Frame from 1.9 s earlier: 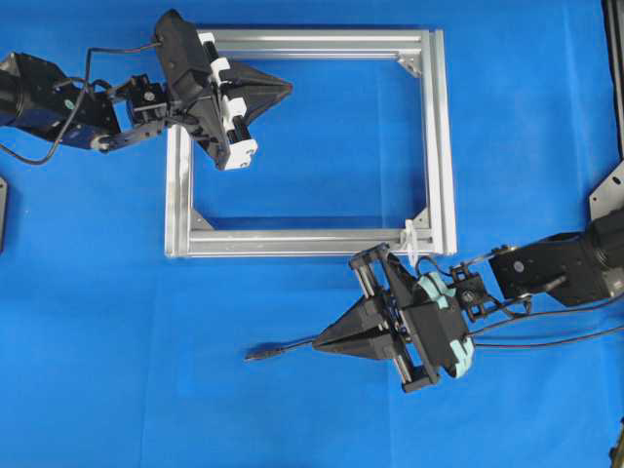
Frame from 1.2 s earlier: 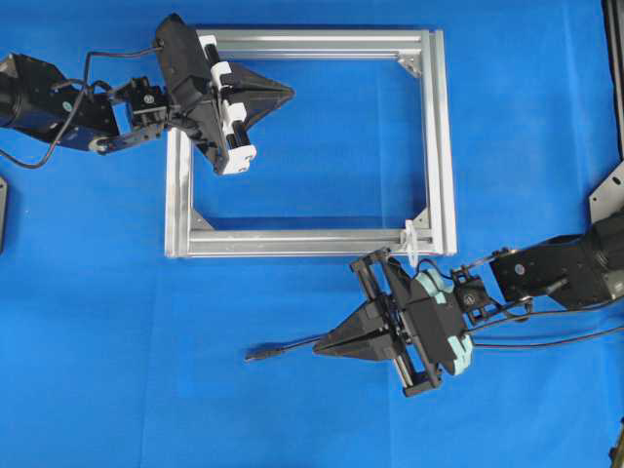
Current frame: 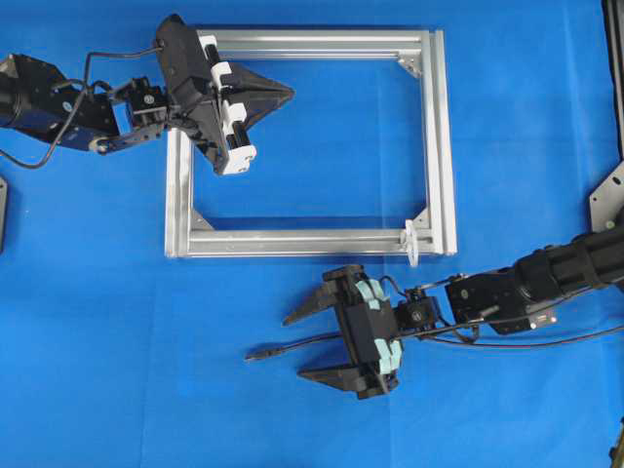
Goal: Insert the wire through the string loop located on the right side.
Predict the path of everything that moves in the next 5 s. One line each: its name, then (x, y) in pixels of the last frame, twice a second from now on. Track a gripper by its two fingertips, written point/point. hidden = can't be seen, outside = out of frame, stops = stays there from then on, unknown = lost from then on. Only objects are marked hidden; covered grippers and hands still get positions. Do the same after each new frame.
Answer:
black wire with plug: (434, 342) (434, 342) (433, 342) (433, 341) (432, 340) (432, 340) (432, 340) (432, 340) (460, 322) (500, 298) (518, 275)
robot's right gripper: (298, 383)/(285, 322) (296, 356)/(292, 338) (296, 347)/(296, 346) (299, 349)/(299, 347) (298, 351)/(298, 350) (299, 352)/(298, 350) (299, 352)/(298, 350) (299, 352)/(298, 350) (345, 333)/(344, 331) (441, 297)/(440, 296) (488, 285)/(487, 283)

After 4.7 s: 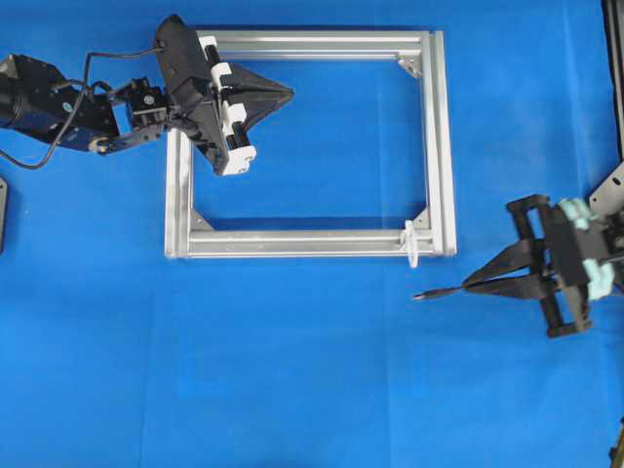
black wire with plug: (517, 288) (519, 266) (521, 244) (521, 244) (521, 244) (517, 245) (505, 248) (495, 251) stops
robot's left gripper: (289, 93)/(290, 97) (289, 93)/(290, 97) (289, 93)/(291, 97) (289, 93)/(291, 97) (289, 94)/(291, 97) (289, 93)/(291, 97) (289, 93)/(291, 97) (289, 94)/(291, 98) (290, 104)/(292, 107) (300, 212)/(300, 217) (297, 257)/(297, 261)
robot's right gripper: (471, 289)/(470, 287) (487, 283)/(486, 281) (480, 241)/(480, 239) (480, 240)/(480, 239) (480, 240)/(480, 239) (479, 240)/(479, 239) (444, 241)/(444, 240) (423, 243)/(423, 242) stops

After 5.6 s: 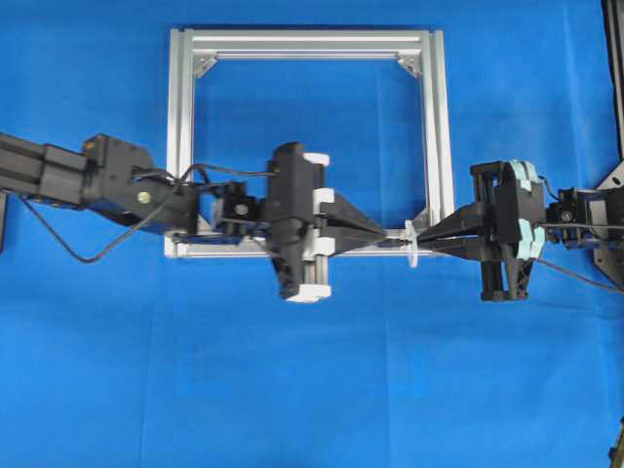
black wire with plug: (495, 251) (495, 251) (495, 251) (495, 251) (495, 251) (495, 251) (495, 251) (495, 253) (495, 255) (469, 256) (435, 256)
robot's left gripper: (381, 236)/(381, 241) (399, 238)/(399, 242) (398, 207)/(399, 274) (395, 215)/(396, 280) (392, 220)/(394, 283) (392, 220)/(394, 282) (393, 226)/(394, 277) (395, 247)/(395, 256) (394, 249)/(394, 259) (390, 251)/(390, 260) (312, 241)/(311, 251)
robot's right gripper: (422, 244)/(422, 242) (422, 243)/(422, 242) (422, 243)/(422, 242) (422, 243)/(422, 242) (422, 243)/(422, 242) (422, 243)/(422, 242) (422, 243)/(422, 242) (422, 245)/(422, 243) (423, 257)/(422, 230) (424, 276)/(424, 211) (424, 276)/(424, 211)

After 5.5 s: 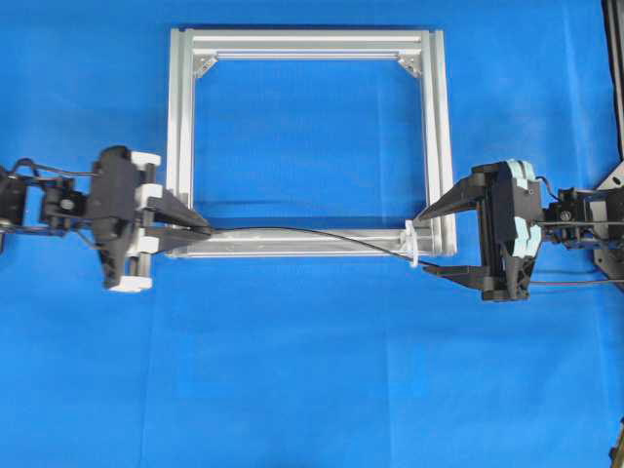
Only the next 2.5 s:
black wire with plug: (403, 256) (385, 253) (382, 251) (386, 249) (390, 249) (393, 248)
robot's left gripper: (209, 230)/(209, 239) (162, 224)/(161, 233) (160, 225)/(159, 235) (160, 201)/(155, 262) (170, 199)/(165, 260) (177, 187)/(170, 254)
robot's right gripper: (424, 276)/(424, 211) (424, 276)/(424, 211) (424, 276)/(424, 211) (425, 276)/(424, 211) (428, 275)/(426, 209) (448, 263)/(442, 189)

